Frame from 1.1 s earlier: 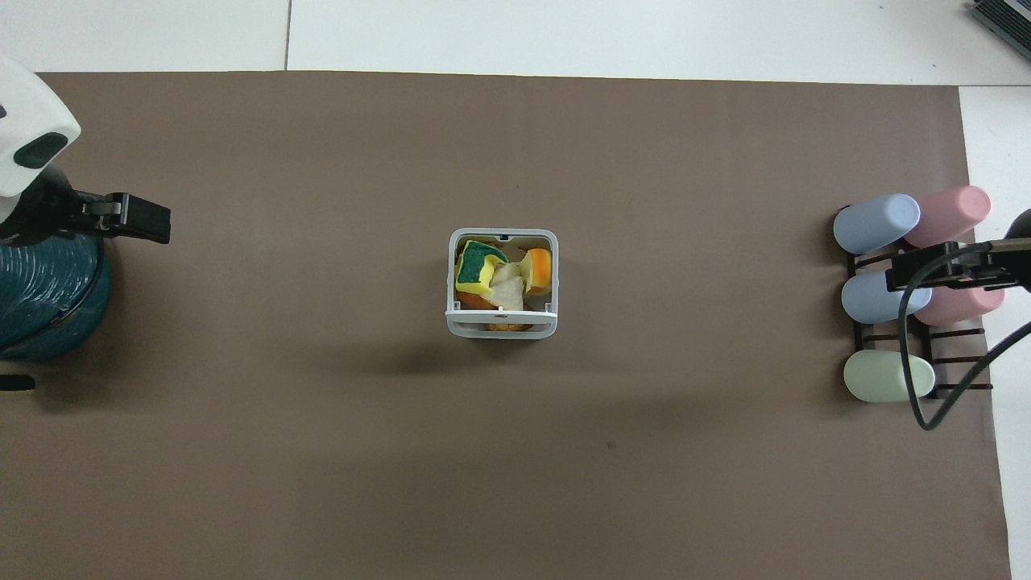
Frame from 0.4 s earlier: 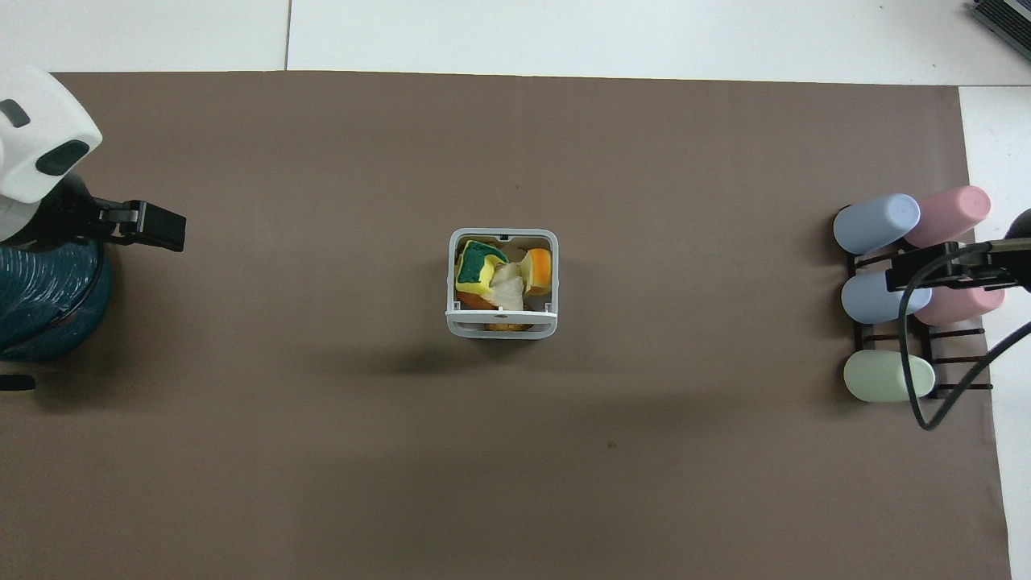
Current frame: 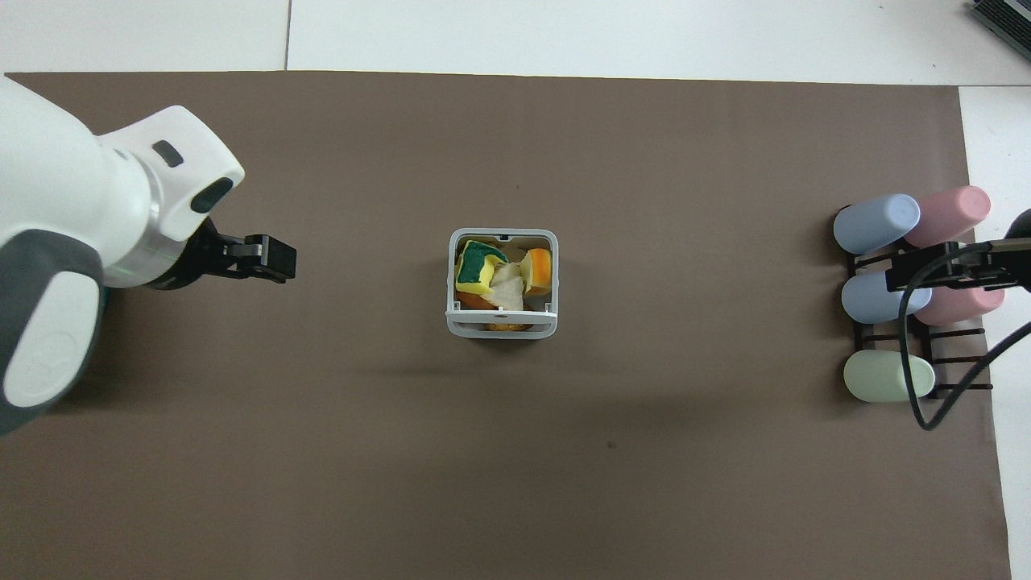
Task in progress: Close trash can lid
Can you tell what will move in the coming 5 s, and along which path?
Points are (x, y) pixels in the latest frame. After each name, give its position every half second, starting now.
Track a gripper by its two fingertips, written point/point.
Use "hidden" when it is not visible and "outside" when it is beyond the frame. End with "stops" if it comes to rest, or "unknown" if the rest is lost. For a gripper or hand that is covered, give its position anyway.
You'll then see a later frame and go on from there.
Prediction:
white trash can lid: (503, 317) (503, 317) (503, 317) (503, 316) (503, 306) (503, 293) (503, 287) stops
robot's left gripper: (279, 271)/(192, 269) (373, 330)/(332, 335) (436, 354)/(435, 354) (485, 334)/(485, 334) (502, 300)/(502, 300) (496, 273)/(496, 273) (497, 259)/(497, 260) (502, 256)/(502, 257) (507, 254)/(506, 254) stops

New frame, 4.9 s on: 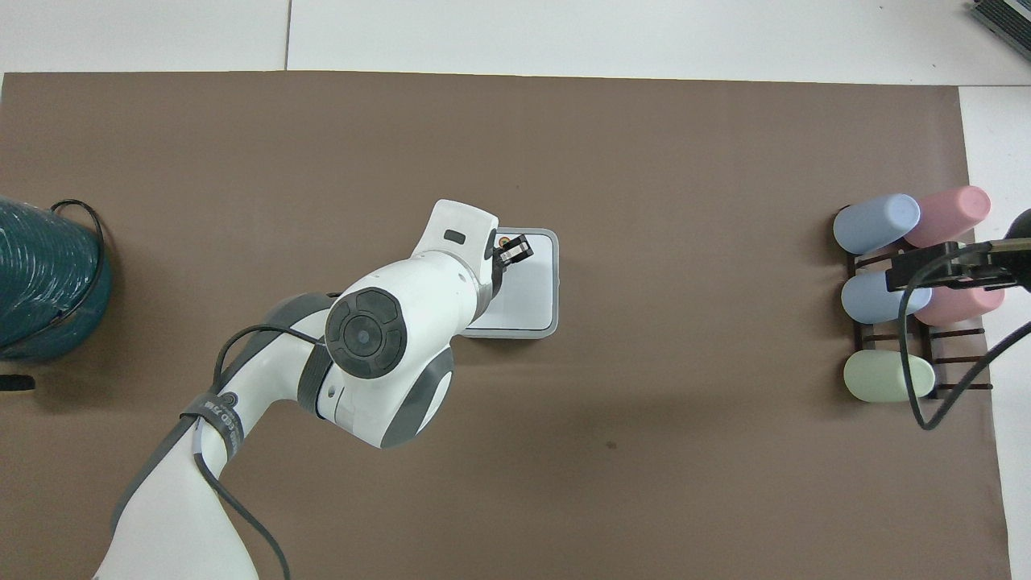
robot's left gripper: (509, 251)/(509, 251) (506, 252)/(506, 252) (423, 239)/(422, 239) (265, 231)/(264, 231) (127, 246)/(126, 246) (79, 247)/(68, 245) (98, 248)/(9, 240) (90, 247)/outside (108, 249)/(19, 234) stops

